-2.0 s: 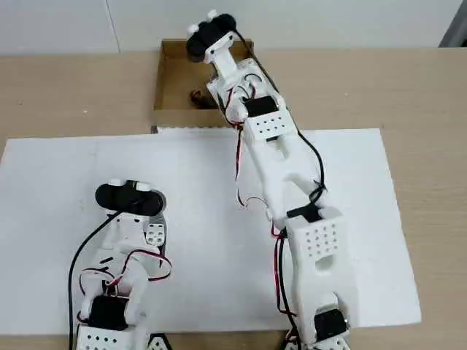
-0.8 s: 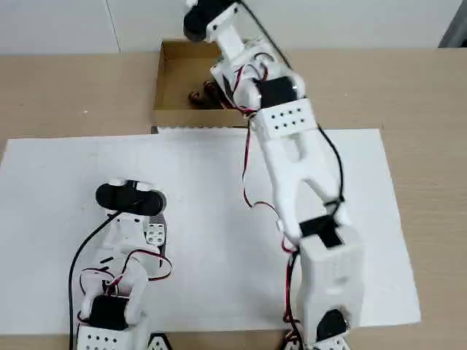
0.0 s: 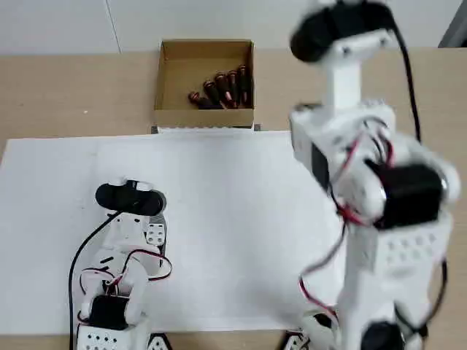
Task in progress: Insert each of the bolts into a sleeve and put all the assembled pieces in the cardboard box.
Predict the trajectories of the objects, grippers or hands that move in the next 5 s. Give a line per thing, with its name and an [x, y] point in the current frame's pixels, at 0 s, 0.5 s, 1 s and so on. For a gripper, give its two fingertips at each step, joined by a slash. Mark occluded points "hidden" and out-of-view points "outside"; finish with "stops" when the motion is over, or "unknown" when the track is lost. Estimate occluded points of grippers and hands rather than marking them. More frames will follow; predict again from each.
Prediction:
right gripper: [309, 121]/[336, 117] [307, 161]/[326, 158] [305, 201]/[316, 199] [304, 218]/[312, 216] [303, 220]/[310, 218] stops

